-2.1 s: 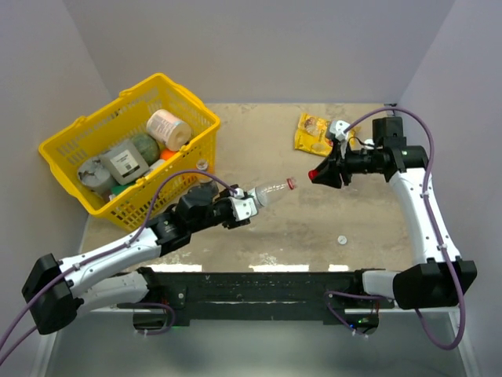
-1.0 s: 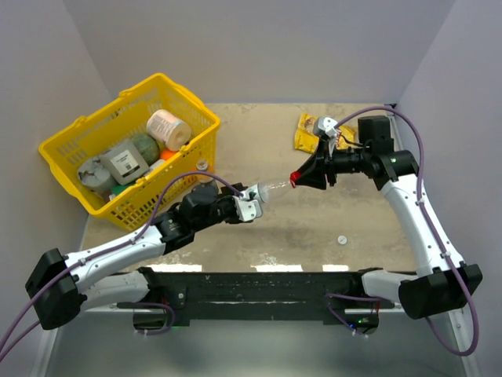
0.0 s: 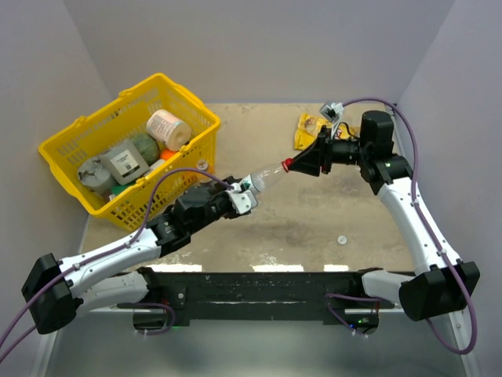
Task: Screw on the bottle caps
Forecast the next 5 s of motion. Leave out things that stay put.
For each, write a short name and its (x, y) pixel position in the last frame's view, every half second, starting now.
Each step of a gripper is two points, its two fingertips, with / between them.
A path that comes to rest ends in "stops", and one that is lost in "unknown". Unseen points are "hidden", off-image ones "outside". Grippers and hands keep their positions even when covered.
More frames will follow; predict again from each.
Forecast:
clear bottle with red and white label: (258, 181) (254, 164) (271, 147) (269, 157) (253, 176) (257, 194) (261, 193) (258, 185) (255, 177) (251, 171) (248, 169)
red bottle cap: (288, 163) (288, 148) (306, 133) (302, 143) (286, 164) (291, 190) (294, 189) (291, 178) (288, 168) (283, 162) (282, 160)
robot's left gripper: (242, 180)/(251, 196) (237, 162)/(245, 176) (240, 140)/(247, 151) (243, 151)/(252, 166) (234, 173)/(241, 191) (238, 185)/(241, 202) (242, 184)/(245, 202) (242, 180)/(246, 197) (240, 175)/(245, 192) (228, 163)/(235, 178) (225, 160)/(233, 173)
robot's right gripper: (288, 167)/(291, 162) (284, 150)/(288, 149) (286, 121)/(291, 123) (317, 92)/(324, 95) (301, 168)/(305, 135) (304, 194)/(299, 166) (302, 203)/(295, 181) (296, 194)/(292, 178) (291, 182)/(289, 171) (273, 155)/(273, 153) (280, 129)/(280, 129)

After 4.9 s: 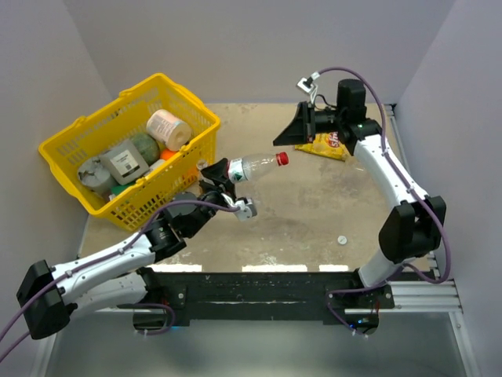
clear bottle with red and white label: (249, 167) (247, 178) (252, 184) (257, 183) (254, 172) (247, 158) (242, 153) (251, 129) (263, 120) (272, 121) (276, 122)
red bottle cap: (282, 159) (281, 170) (286, 178) (291, 179) (288, 165) (281, 149) (276, 142) (278, 107) (286, 92) (294, 92) (296, 94)
robot's left gripper: (227, 159)/(233, 173) (227, 170)/(233, 186) (231, 174)/(236, 190) (238, 175)/(242, 191) (238, 172)/(243, 188) (223, 147)/(231, 160) (220, 145)/(228, 157) (225, 133)/(239, 145) (244, 126)/(258, 138) (254, 127)/(267, 139) (255, 125)/(269, 136)
robot's right gripper: (275, 141)/(275, 141) (301, 147)/(305, 112) (296, 187)/(291, 166) (293, 186)/(289, 171) (291, 184)/(288, 172) (272, 146)/(272, 137) (279, 113)/(282, 108) (296, 122)/(304, 107) (285, 107)/(293, 103) (287, 97)/(293, 90) (286, 95)/(290, 91)

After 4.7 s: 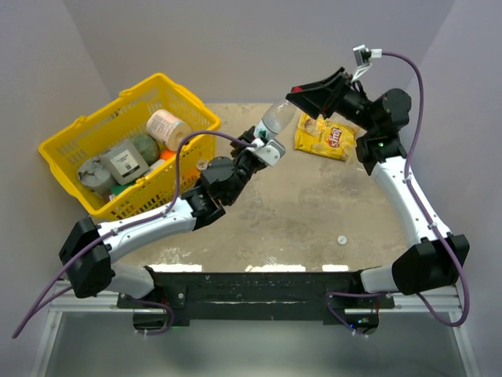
clear bottle with red and white label: (275, 121) (276, 123) (290, 138) (316, 170) stops
red bottle cap: (296, 93) (296, 94) (302, 112) (316, 148) (322, 151) (323, 150) (326, 151) hidden (326, 151) hidden (326, 151)
robot's left gripper: (255, 127)/(269, 138) (255, 124)/(271, 137) (237, 145)/(260, 171) (237, 158)/(257, 184) (240, 162)/(258, 189) (241, 164)/(259, 191) (241, 164)/(259, 191) (234, 171)/(251, 198) (190, 182)/(211, 205) (154, 183)/(181, 202) (131, 178)/(163, 191)
robot's right gripper: (287, 95)/(292, 89) (287, 94)/(289, 91) (293, 116)/(299, 108) (311, 157)/(318, 150) (316, 156)/(323, 150) (314, 155)/(321, 149) (310, 159)/(331, 143) (316, 142)/(340, 125) (284, 150)/(300, 121) (214, 162)/(225, 138) (190, 171)/(206, 150)

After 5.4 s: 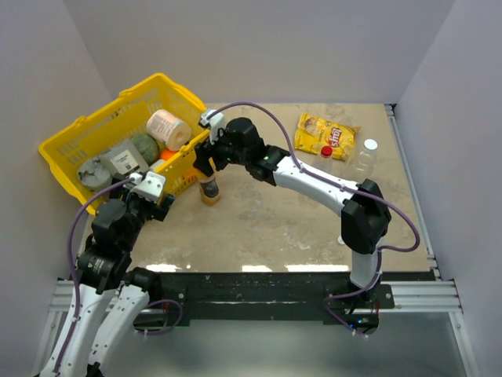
orange drink bottle: (207, 184) (207, 184) (219, 178) (231, 159) (232, 160) (231, 158) (232, 162) (232, 165) stops
robot's left gripper: (132, 177)/(164, 191) (133, 176)/(165, 189) (160, 176)/(186, 195) (199, 170)/(216, 194) (224, 161)/(238, 188) (227, 159)/(238, 176) (226, 164)/(235, 181) (225, 174)/(233, 188) (223, 174)/(230, 187) stops
robot's right gripper: (194, 165)/(208, 150) (198, 162)/(203, 156) (208, 155)/(212, 149) (232, 128)/(235, 121) (231, 131)/(234, 125) (231, 132)/(236, 122) (289, 133)/(308, 108) (340, 235)/(341, 213) (345, 245)/(341, 225) (344, 246)/(339, 231) (343, 246)/(339, 234)

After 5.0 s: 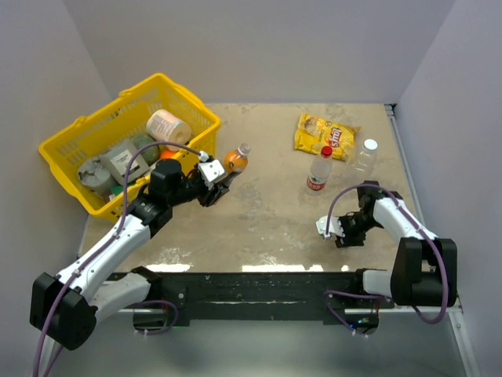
orange drink bottle: (231, 167) (231, 167) (234, 168) (240, 171) (240, 170) (240, 170) (239, 170) (238, 169) (232, 159) (227, 154) (218, 142)
white bottle cap: hidden hidden hidden (279, 157) (261, 159) (264, 160) (264, 159) (262, 159) (253, 149) (256, 148) (257, 141)
robot's left gripper: (221, 177)/(228, 189) (221, 177)/(228, 189) (222, 178)/(228, 191) (230, 170)/(234, 185) (229, 170)/(233, 184) (229, 170)/(233, 184) (227, 170)/(231, 184) (225, 166)/(229, 179) (218, 156)/(223, 169) (211, 143)/(215, 154) (207, 131)/(210, 139)
robot's right gripper: (343, 246)/(339, 234) (342, 247)/(339, 237) (335, 201)/(334, 192) (275, 159)/(276, 149) (261, 165)/(261, 154) (265, 164)/(265, 153) (262, 164)/(263, 153) (262, 165)/(262, 155) (252, 154)/(254, 147) (257, 148)/(260, 147) (258, 141)/(262, 142)

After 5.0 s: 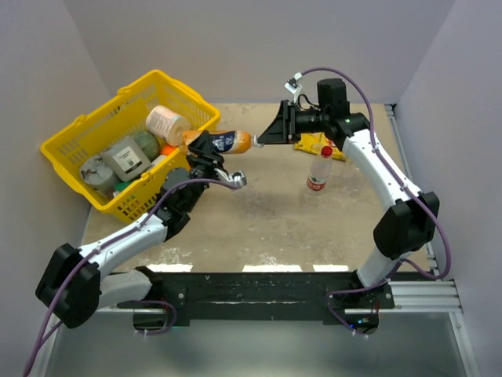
orange drink bottle: (218, 142) (227, 129) (217, 146) (207, 149) (201, 152) (195, 155) (197, 157) (200, 158) stops
white bottle cap: (257, 141) hidden (276, 148) hidden hidden (295, 233) (295, 233) (295, 233) (295, 233) hidden hidden
robot's left gripper: (207, 131)/(210, 139) (207, 126)/(215, 136) (197, 143)/(205, 154) (191, 146)/(199, 157) (179, 149)/(188, 159) (177, 152)/(187, 163) (180, 157)/(189, 168) stops
robot's right gripper: (258, 141)/(262, 142) (257, 134)/(259, 134) (276, 155)/(277, 145) (303, 229)/(299, 222) (303, 237)/(297, 226) (282, 234)/(276, 209) (295, 236)/(291, 221) (299, 237)/(294, 224) (298, 235)/(292, 222) (299, 241)/(292, 230) (293, 242)/(287, 231)

